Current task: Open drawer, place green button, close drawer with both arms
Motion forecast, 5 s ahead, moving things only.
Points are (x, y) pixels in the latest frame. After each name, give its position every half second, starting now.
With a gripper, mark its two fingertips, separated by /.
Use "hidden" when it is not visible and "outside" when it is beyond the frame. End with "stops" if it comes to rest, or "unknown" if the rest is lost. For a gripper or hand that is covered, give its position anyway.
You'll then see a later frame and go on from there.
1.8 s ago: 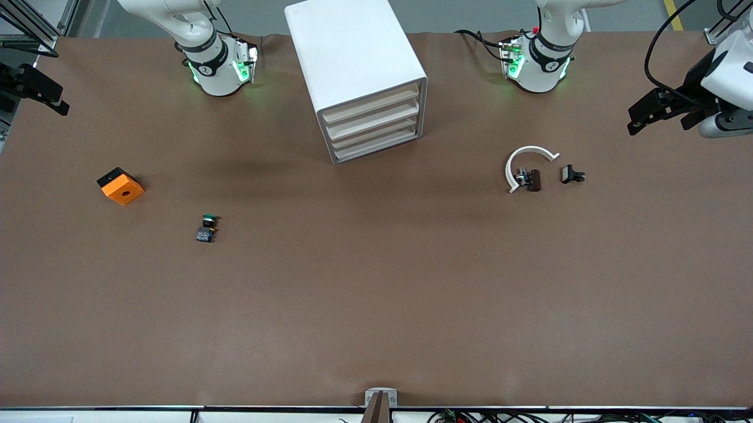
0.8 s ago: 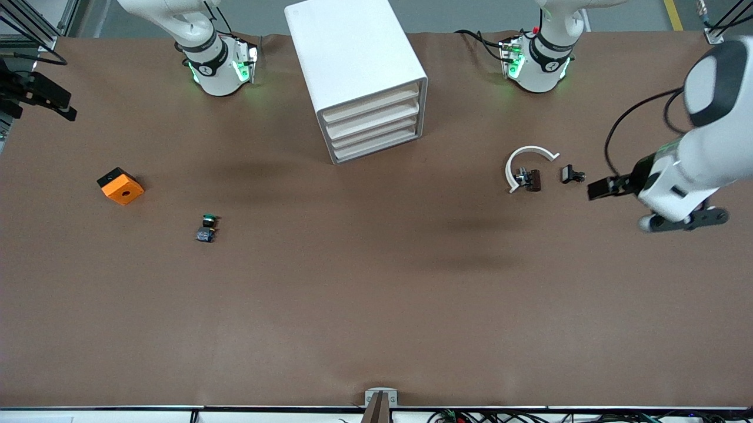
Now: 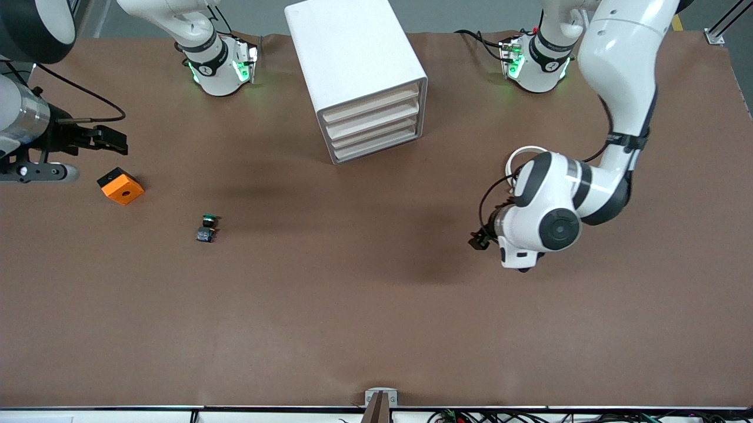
green push button: (207, 228) (207, 228) (207, 228) (207, 228) (207, 228) (207, 228) (206, 229) (206, 229) (207, 223) (215, 200) (291, 165)
white drawer: (365, 115) (365, 115) (365, 115) (365, 115) (365, 115) (365, 115) (367, 119) (374, 133) (380, 146) stops
robot's left gripper: (474, 235)/(497, 210) (429, 215)/(437, 185) (393, 192)/(394, 165) (377, 161)/(377, 142) (372, 141)/(370, 129) (371, 133)/(370, 128) (373, 137)/(372, 134) (384, 160)/(383, 157) (392, 178)/(390, 171) (409, 203)/(404, 179) (449, 230)/(445, 199)
robot's right gripper: (80, 151)/(125, 150) (104, 168)/(146, 167) (141, 194)/(176, 193) (168, 212)/(199, 216) (186, 224)/(216, 230) (186, 226)/(215, 231) (195, 228)/(214, 231) (200, 230)/(212, 233) (200, 223)/(213, 226) (207, 200)/(221, 205) (284, 162)/(296, 171)

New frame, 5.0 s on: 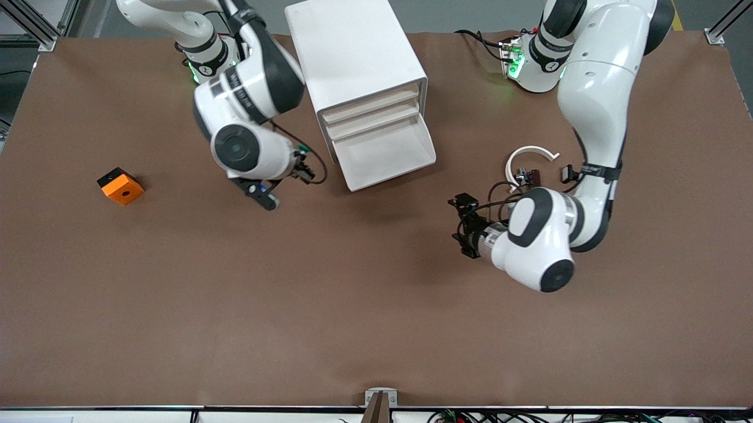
green push button: (299, 161) (349, 148) (374, 156) (381, 156) (381, 156) (381, 156) (381, 156) (377, 148) hidden hidden hidden
white drawer: (380, 146) (380, 146) (380, 146) (380, 146) (380, 146) (380, 146) (380, 146) (375, 137) (367, 121) (365, 115) (365, 115)
robot's left gripper: (453, 232)/(449, 201) (509, 253)/(511, 217) (538, 264)/(561, 234) (531, 259)/(564, 240) (501, 232)/(536, 225) (464, 209)/(498, 206) (433, 192)/(463, 186) (408, 174)/(437, 166) (388, 145)/(416, 137) (383, 137)/(410, 128) (395, 178)/(422, 164)
robot's right gripper: (291, 158)/(303, 168) (351, 141)/(359, 154) (372, 147)/(377, 160) (377, 144)/(383, 156) (377, 150)/(382, 162) (377, 140)/(389, 167) (360, 127)/(377, 156) (288, 121)/(318, 146) (197, 135)/(235, 149) (124, 149)/(164, 153) (96, 148)/(136, 150)

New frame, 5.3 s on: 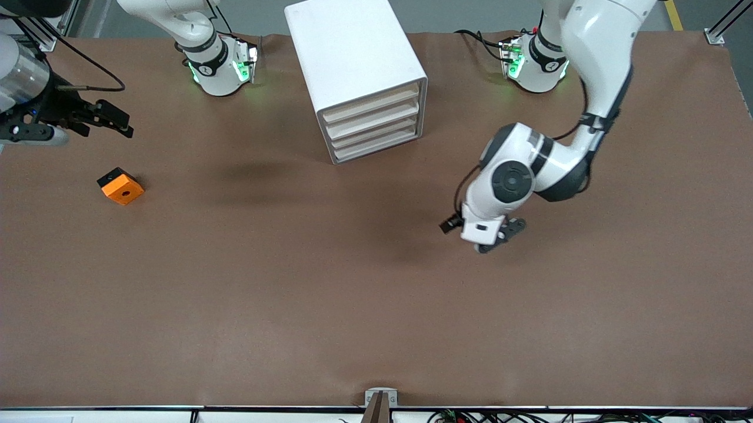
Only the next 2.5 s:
robot's left gripper: (449, 226)/(476, 208) (534, 259)/(567, 242) (593, 240)/(635, 224) (624, 179)/(672, 166) (616, 133)/(666, 124) (623, 130)/(672, 124)
robot's right gripper: (91, 133)/(131, 134) (57, 117)/(103, 118) (56, 123)/(102, 124) (47, 122)/(93, 125) (48, 121)/(95, 124) (31, 118)/(80, 122)

